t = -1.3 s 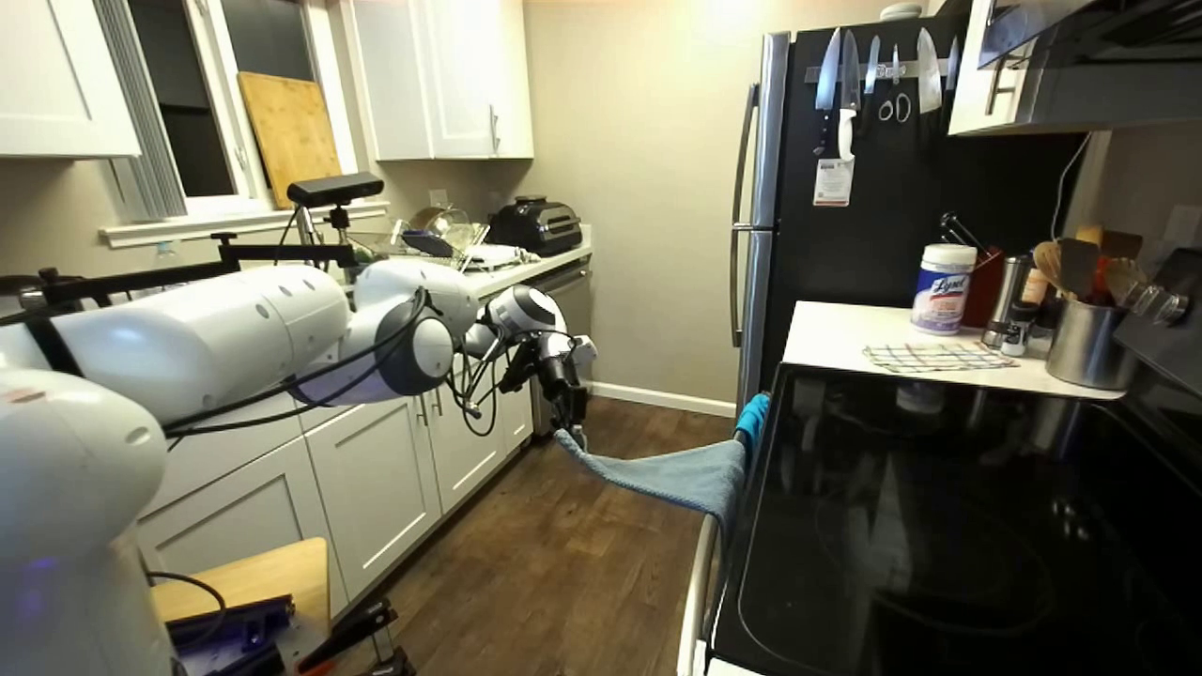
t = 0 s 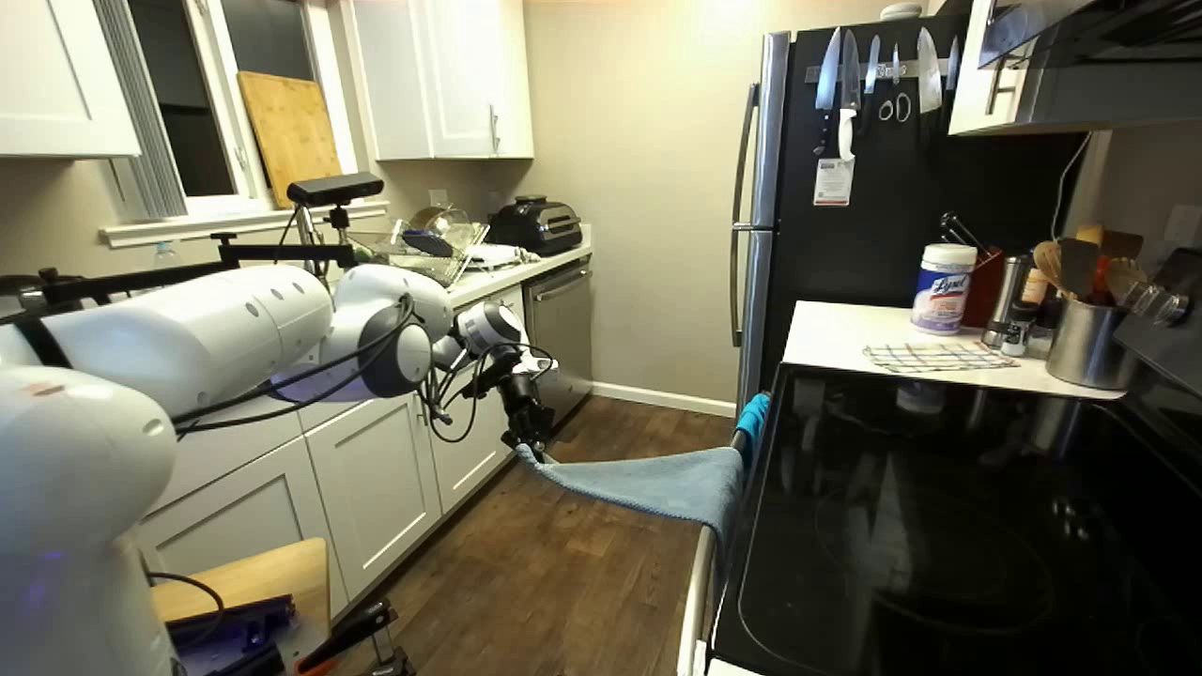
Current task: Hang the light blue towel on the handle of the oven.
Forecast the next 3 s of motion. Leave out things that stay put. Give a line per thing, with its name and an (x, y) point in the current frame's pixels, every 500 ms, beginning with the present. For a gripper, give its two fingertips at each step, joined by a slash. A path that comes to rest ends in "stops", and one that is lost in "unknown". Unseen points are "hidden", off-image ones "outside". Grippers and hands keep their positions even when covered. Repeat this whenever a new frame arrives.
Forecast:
light blue towel: (661, 486) (674, 501) (705, 525) (721, 501) (717, 509) (713, 520) (716, 511)
gripper: (540, 464)/(538, 465) (539, 469)/(537, 470) (547, 465)/(533, 475) (559, 454)/(531, 475) (567, 440)/(538, 461) (568, 412)/(544, 433) (575, 383)/(557, 404)

